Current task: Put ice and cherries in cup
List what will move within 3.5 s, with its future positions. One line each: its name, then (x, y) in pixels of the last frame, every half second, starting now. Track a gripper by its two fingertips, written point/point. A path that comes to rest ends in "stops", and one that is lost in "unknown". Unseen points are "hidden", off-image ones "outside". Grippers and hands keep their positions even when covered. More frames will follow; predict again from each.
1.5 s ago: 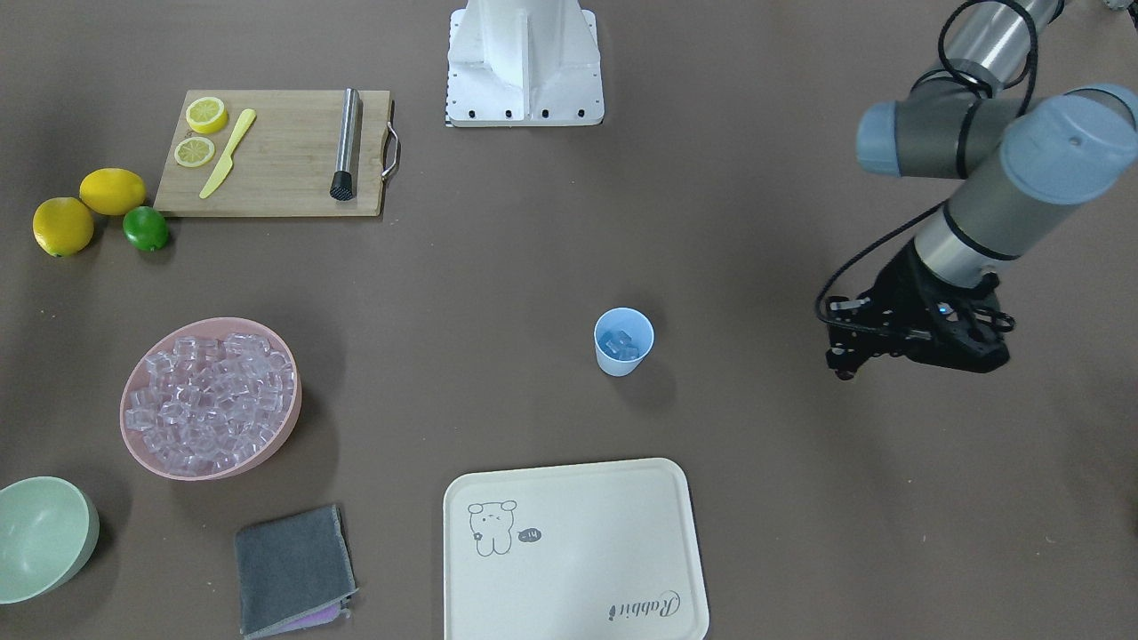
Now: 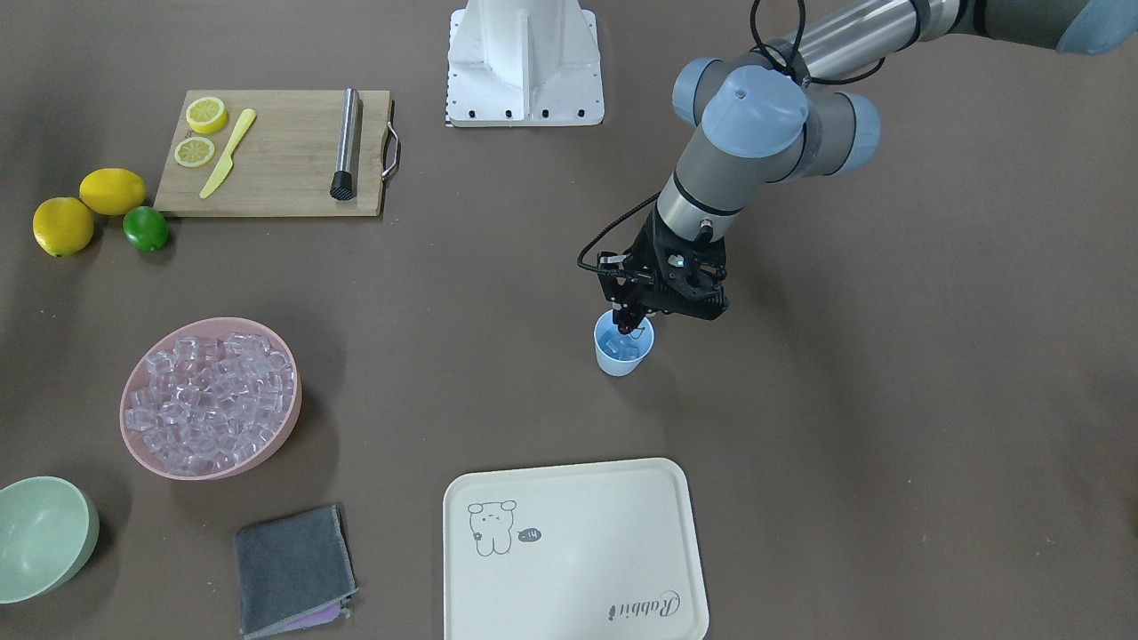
dark red cherry: (626, 325) (620, 338) (615, 350) stops
robot's left gripper: (626, 314)/(612, 310) (646, 318)/(602, 307) (809, 347)/(744, 331) (1026, 301)/(960, 287) (1127, 261)/(1063, 246) outside/(1103, 267) outside/(1125, 269) outside/(1122, 259)

